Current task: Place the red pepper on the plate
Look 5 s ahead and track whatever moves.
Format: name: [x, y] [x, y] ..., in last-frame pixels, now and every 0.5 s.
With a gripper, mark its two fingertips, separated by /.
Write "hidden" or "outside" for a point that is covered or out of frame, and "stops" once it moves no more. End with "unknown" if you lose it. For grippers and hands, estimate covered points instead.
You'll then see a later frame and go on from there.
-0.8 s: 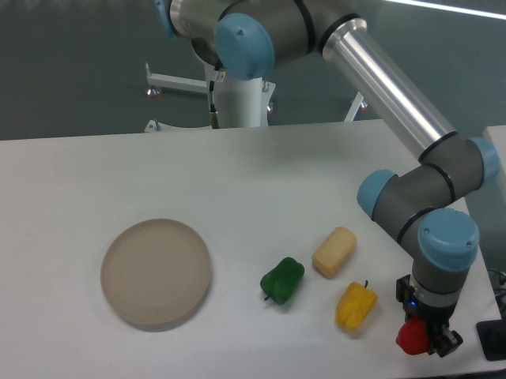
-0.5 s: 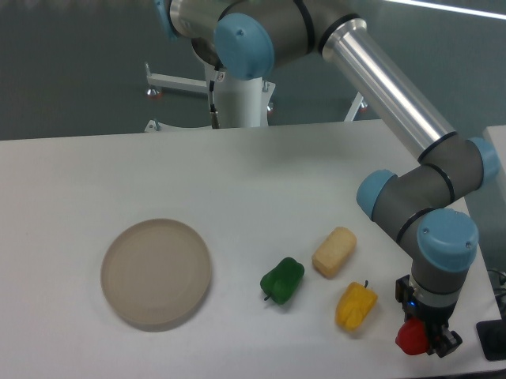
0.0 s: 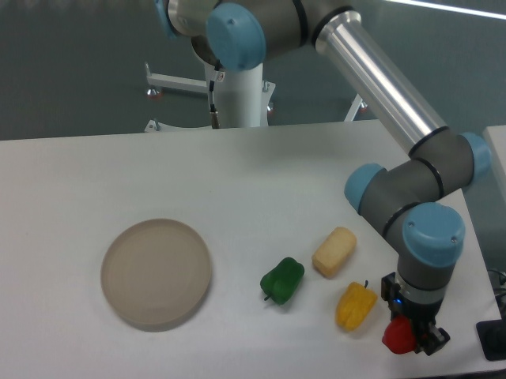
red pepper: [401, 335] [326, 296] [251, 259] [203, 245] [182, 250] [175, 257] [172, 262] stops
gripper: [421, 345]/[401, 321] [355, 317]/[335, 295] [262, 265]/[240, 247] [218, 248]/[195, 237] [195, 254]/[173, 244] [192, 260]/[172, 250] [187, 266]/[168, 255] [186, 268]/[167, 256] [184, 268]/[164, 256] [186, 270]/[159, 253] [183, 262]/[151, 243]

